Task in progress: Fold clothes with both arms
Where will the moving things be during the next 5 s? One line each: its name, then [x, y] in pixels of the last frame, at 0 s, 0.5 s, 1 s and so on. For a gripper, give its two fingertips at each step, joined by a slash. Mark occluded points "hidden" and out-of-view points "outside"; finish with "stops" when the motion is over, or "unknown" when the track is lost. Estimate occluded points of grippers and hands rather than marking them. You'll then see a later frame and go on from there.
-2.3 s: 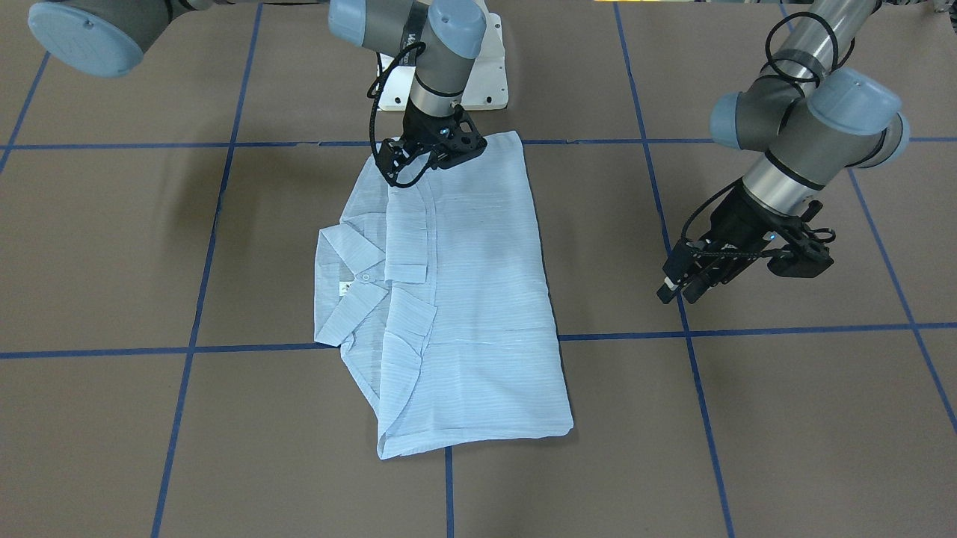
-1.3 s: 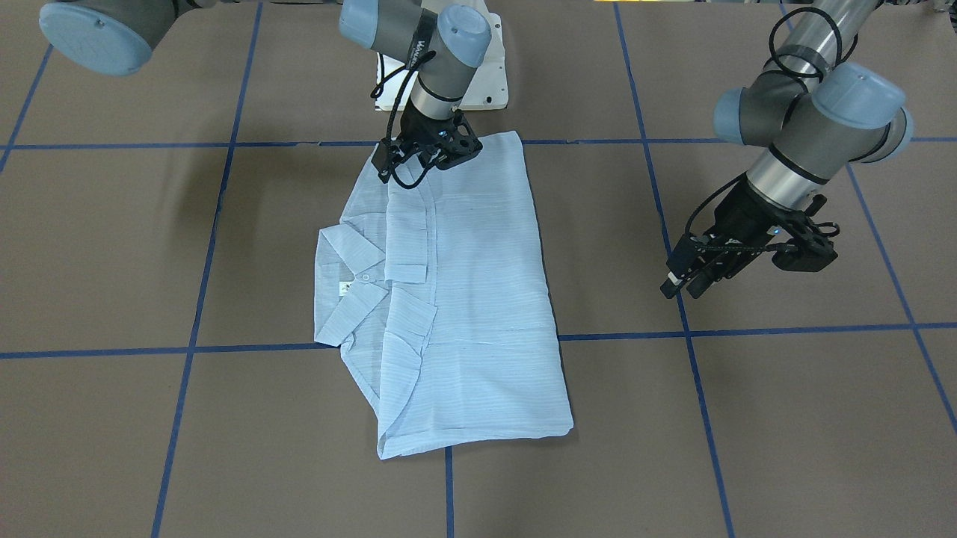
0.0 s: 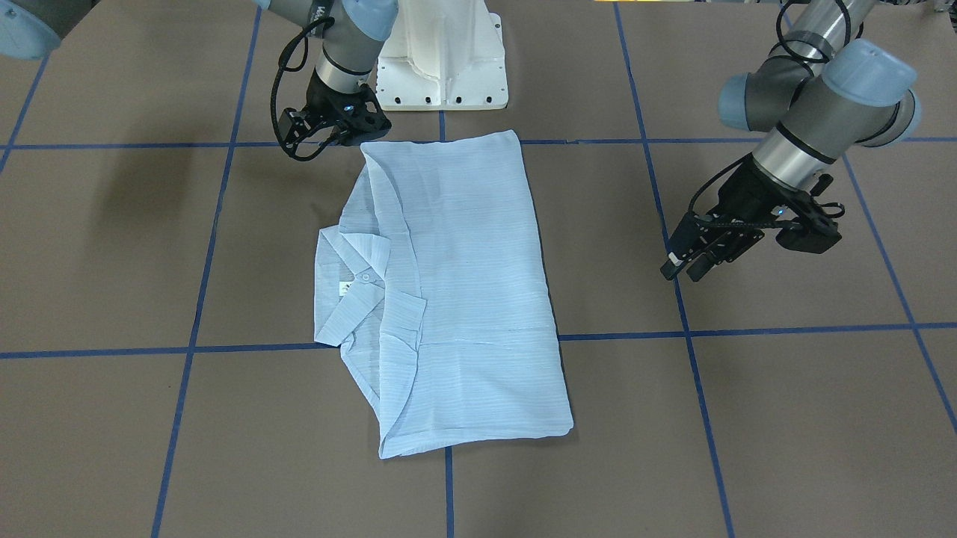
robot's left gripper: [689, 280]/[664, 278] [696, 266]/[672, 264] [711, 247]/[688, 244] [714, 246]/[690, 243] [713, 245]/[690, 242] [713, 245]/[689, 242] [712, 245]/[689, 242] [712, 245]/[689, 242] [711, 244]/[688, 241] [709, 240]/[685, 236] [708, 236]/[685, 231]
robot's right gripper: [333, 143]/[291, 154] [356, 159]/[313, 172] [392, 188]/[351, 202] [390, 206]/[349, 220] [378, 213]/[335, 226] [395, 206]/[352, 220] [400, 199]/[357, 213] [389, 203]/[347, 216] [350, 216]/[305, 232] [304, 201]/[257, 218] [341, 185]/[288, 189]

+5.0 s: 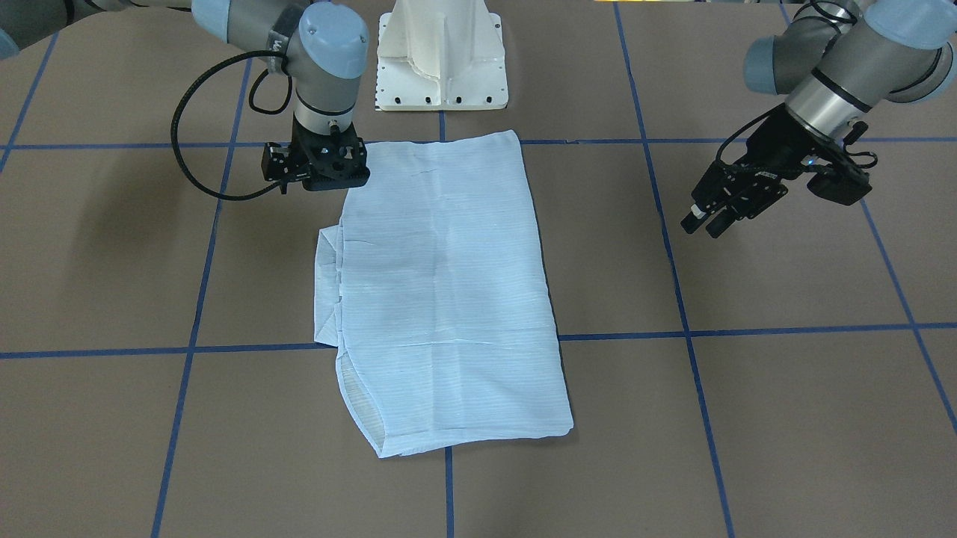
robot's left gripper: [708, 236]/[685, 231] [709, 237]/[686, 233] [709, 237]/[686, 233] [710, 237]/[686, 233] [711, 238]/[688, 233] [713, 236]/[689, 232] [684, 223]/[663, 223] [596, 190]/[578, 196] [546, 150]/[530, 160] [525, 135]/[508, 145] [518, 136]/[503, 145]
robot's right gripper: [337, 186]/[285, 191] [391, 171]/[346, 155] [392, 172]/[367, 147] [387, 169]/[365, 143] [383, 167]/[363, 143] [376, 157]/[373, 155] [378, 151]/[378, 150] stops

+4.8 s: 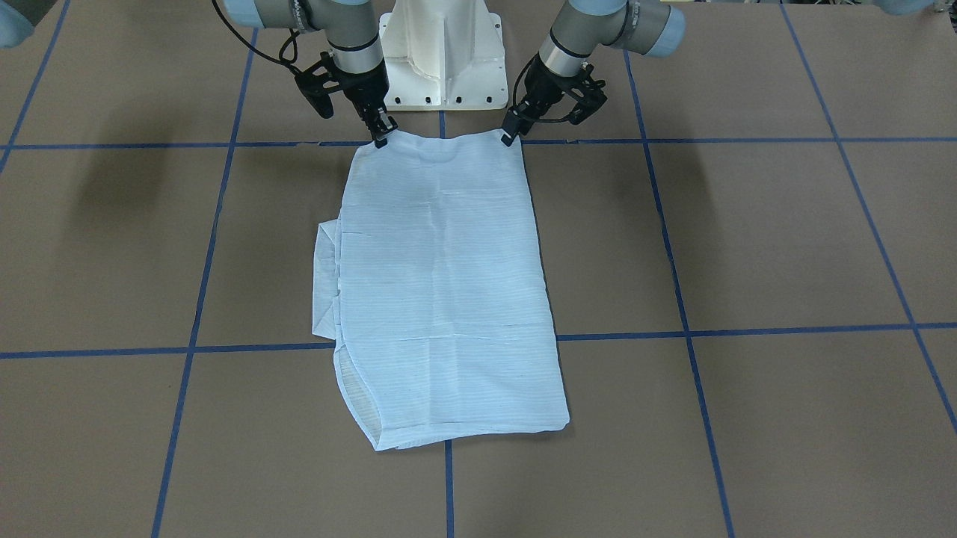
light blue shirt: [443, 291] [442, 293] [442, 295] [441, 301] [442, 330] [443, 346] [443, 355] [443, 359] stops
robot's left gripper: [520, 135]/[504, 145] [514, 140]/[506, 144] [501, 130]/[500, 130] [518, 166]/[518, 166] [540, 267]/[540, 267] [558, 362]/[558, 362] [568, 410]/[568, 410] [604, 421]/[584, 435] [640, 414]/[616, 425] [708, 376]/[677, 372] [859, 362]/[824, 350]
robot's right gripper: [381, 146]/[380, 145] [380, 146]/[380, 145] [381, 146]/[381, 145] [369, 176]/[369, 175] [365, 255]/[365, 254] [382, 355]/[381, 354] [380, 399]/[379, 398] [385, 437]/[362, 412] [348, 451]/[303, 413] [232, 430]/[178, 410] [123, 412]/[59, 407]

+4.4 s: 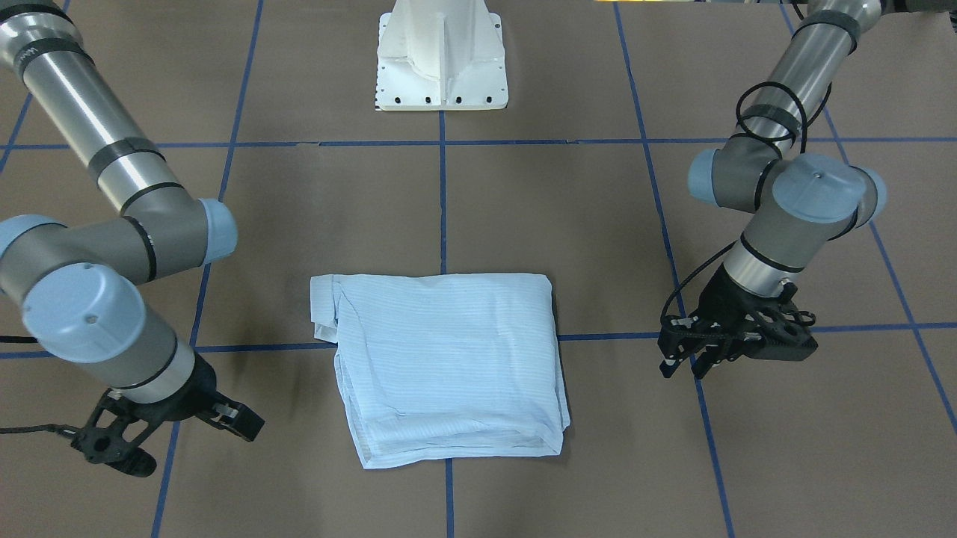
robot's left gripper: [692, 377]/[663, 376] [822, 368]/[788, 357] outside/[938, 330] outside outside outside outside outside outside stops
robot's right gripper: [254, 433]/[202, 409] [148, 415]/[86, 408] outside outside outside outside outside outside stops

